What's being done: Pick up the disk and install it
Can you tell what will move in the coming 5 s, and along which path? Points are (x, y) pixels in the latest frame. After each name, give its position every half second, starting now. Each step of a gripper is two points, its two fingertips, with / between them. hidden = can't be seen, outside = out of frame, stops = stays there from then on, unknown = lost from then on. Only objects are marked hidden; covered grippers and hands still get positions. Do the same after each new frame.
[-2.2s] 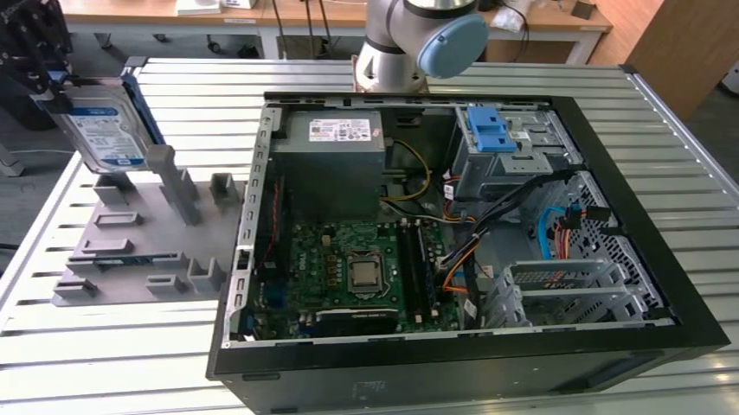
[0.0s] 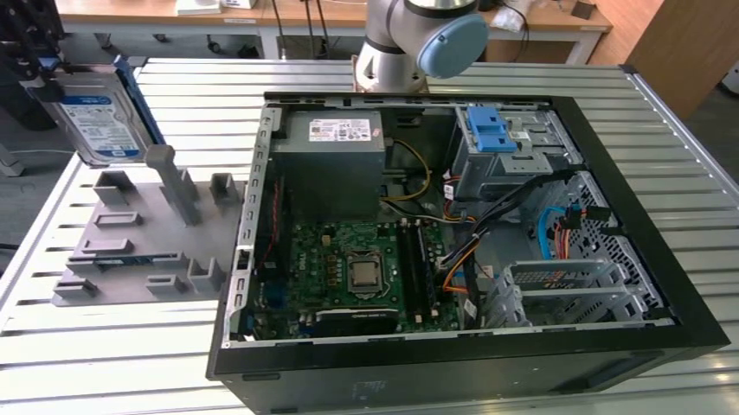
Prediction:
hard drive in blue caddy: (103, 116) (101, 115) (99, 112) (97, 110) (96, 108) (94, 106) (93, 104) (92, 103) (91, 101) stops
gripper: (64, 87)/(55, 101) (63, 85)/(53, 99) (62, 83)/(51, 97) (60, 80)/(50, 94) (58, 78)/(48, 92) (57, 75)/(46, 89) (55, 73)/(45, 87) (54, 72)/(44, 86) (53, 70)/(43, 84) (52, 68)/(41, 82) (50, 65)/(39, 79)

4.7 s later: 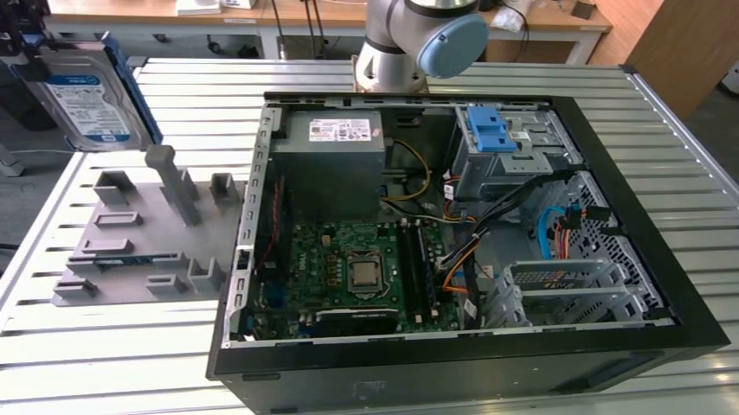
hard drive in blue caddy: (89, 98) (88, 96) (87, 93) (86, 91) (85, 88) (83, 85) (80, 81) (77, 77) (75, 73) (72, 69) (70, 65)
gripper: (51, 67)/(40, 81) (49, 64)/(38, 78) (48, 62)/(37, 76) (46, 59)/(35, 73) (44, 55)/(32, 69) (42, 52)/(30, 66) (39, 48)/(28, 62) (37, 45)/(25, 58) (34, 40)/(22, 54) (31, 36)/(18, 49) (28, 30)/(15, 44)

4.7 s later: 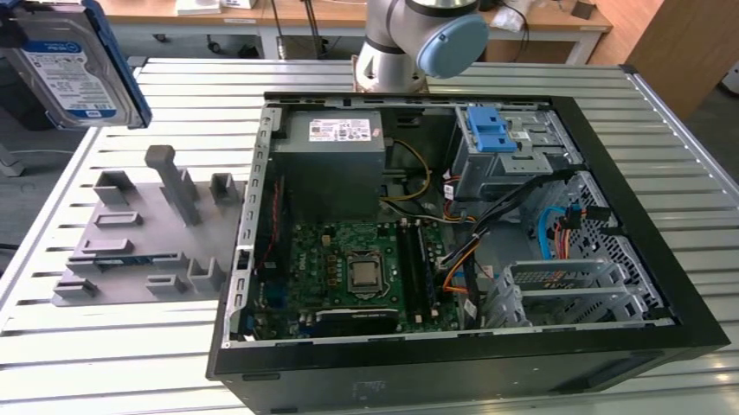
hard drive in blue caddy: (72, 68) (69, 63) (66, 59) (63, 54) (60, 50) (57, 45) (54, 40) (51, 35) (48, 30) (45, 23) (42, 19)
gripper: (30, 33)/(17, 47) (26, 28)/(13, 42) (23, 23)/(10, 36) (19, 18)/(6, 31) (16, 13)/(3, 26) (13, 8)/outside (9, 3)/outside outside outside outside outside

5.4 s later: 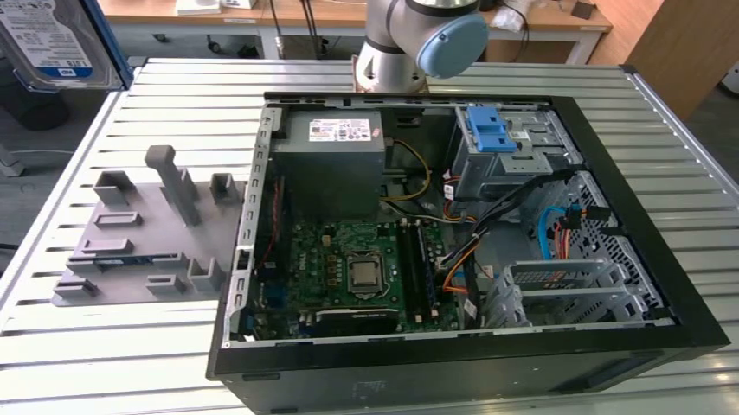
hard drive in blue caddy: (40, 16) (40, 19) (39, 23) (39, 26) (40, 29) (45, 32) (49, 35) (54, 38) (57, 41) (60, 43) (64, 44)
gripper: outside outside outside outside outside outside outside outside (2, 1)/outside (8, 1)/outside (16, 1)/outside

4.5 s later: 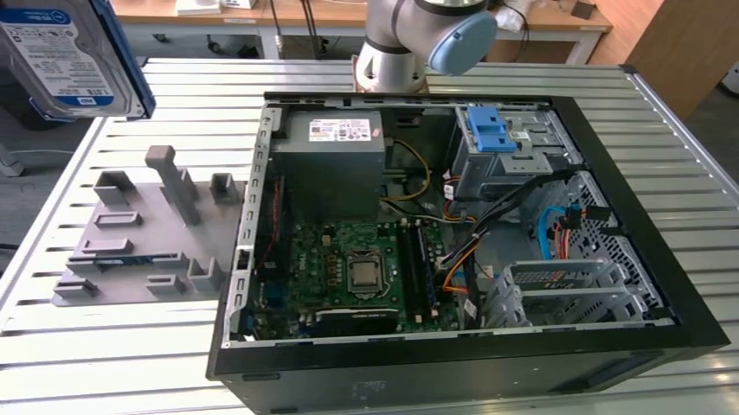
hard drive in blue caddy: (60, 43) (64, 44) (68, 46) (71, 47) (75, 48) (84, 49) (93, 49) (102, 49) (110, 50) (118, 50) (125, 50)
gripper: (8, 1)/outside (16, 1)/outside (21, 2)/(5, 17) (22, 4)/(6, 19) (22, 6)/(6, 21) (29, 7)/(13, 22) (41, 7)/(26, 23) (51, 8)/(36, 23) (60, 8)/(46, 24) (69, 9)/(55, 24) (76, 9)/(63, 24)

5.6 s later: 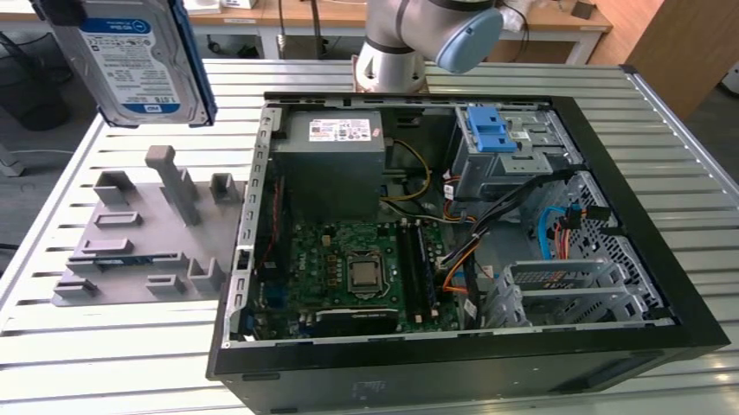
hard drive in blue caddy: (134, 51) (137, 51) (141, 52) (144, 52) (147, 53) (150, 53) (154, 56) (157, 63) (170, 67) (184, 70) (198, 73)
gripper: (86, 9)/(73, 25) (90, 10)/(78, 25) (93, 10)/(81, 26) (96, 11)/(84, 26) (100, 11)/(88, 27) (105, 11)/(93, 27) (105, 13)/(93, 28) (105, 23)/(94, 39) (125, 24)/(114, 41) (141, 27)/(131, 44) (152, 31)/(143, 48)

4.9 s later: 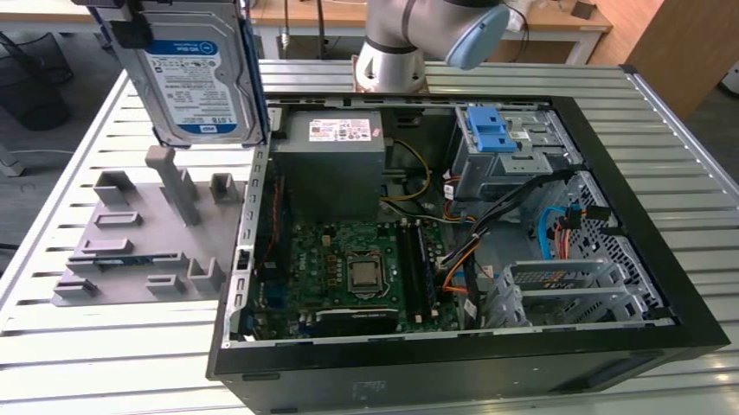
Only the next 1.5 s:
hard drive in blue caddy: (195, 73) (207, 76) (219, 80) (231, 83)
gripper: (150, 30)/(140, 47) (162, 34)/(153, 51) (175, 38)/(166, 56) (188, 41)/(181, 59)

